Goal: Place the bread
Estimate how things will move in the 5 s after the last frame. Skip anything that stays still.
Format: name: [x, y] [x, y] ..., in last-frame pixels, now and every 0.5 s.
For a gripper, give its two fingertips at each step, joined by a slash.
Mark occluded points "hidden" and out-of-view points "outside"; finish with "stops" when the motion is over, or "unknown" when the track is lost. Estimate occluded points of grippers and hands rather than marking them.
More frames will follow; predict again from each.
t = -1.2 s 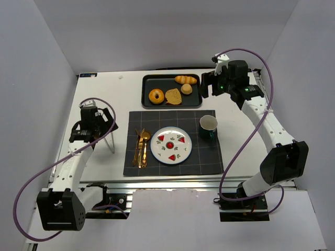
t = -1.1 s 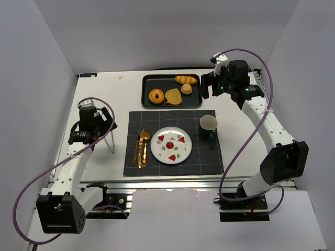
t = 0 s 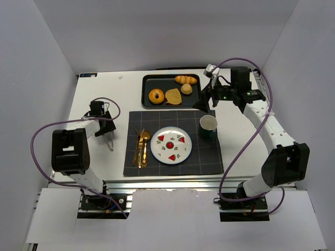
orange bagel: [156, 96] [156, 96] [156, 96] [156, 96] [157, 96] [157, 95] [157, 95] [156, 92] [172, 121] [177, 134] [176, 137]
metal tongs: [108, 134] [118, 123] [130, 109] [138, 102] [140, 105] [142, 104] [143, 103] [139, 104] [150, 132] [153, 139] [153, 136]
robot's left gripper: [102, 134]/[112, 130] [110, 131]/[111, 131] [131, 107]/[137, 105] [136, 106]/[142, 103] [139, 110]/[145, 107] [141, 109]/[147, 106] [143, 109]/[146, 107] [141, 108]/[143, 106] [151, 138]/[153, 137] [154, 148]/[158, 147] [152, 144]/[158, 143]
robot's right gripper: [192, 106]/[199, 94] [196, 104]/[203, 93] [196, 104]/[203, 94] [197, 104]/[204, 94] stops

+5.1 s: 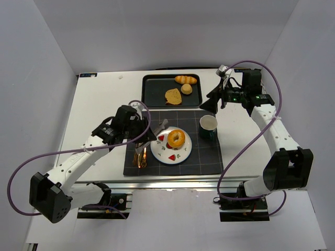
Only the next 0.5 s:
metal tongs: [153, 135] [117, 121]
robot's left gripper: [152, 139]/[156, 138] [117, 117]/[118, 116]

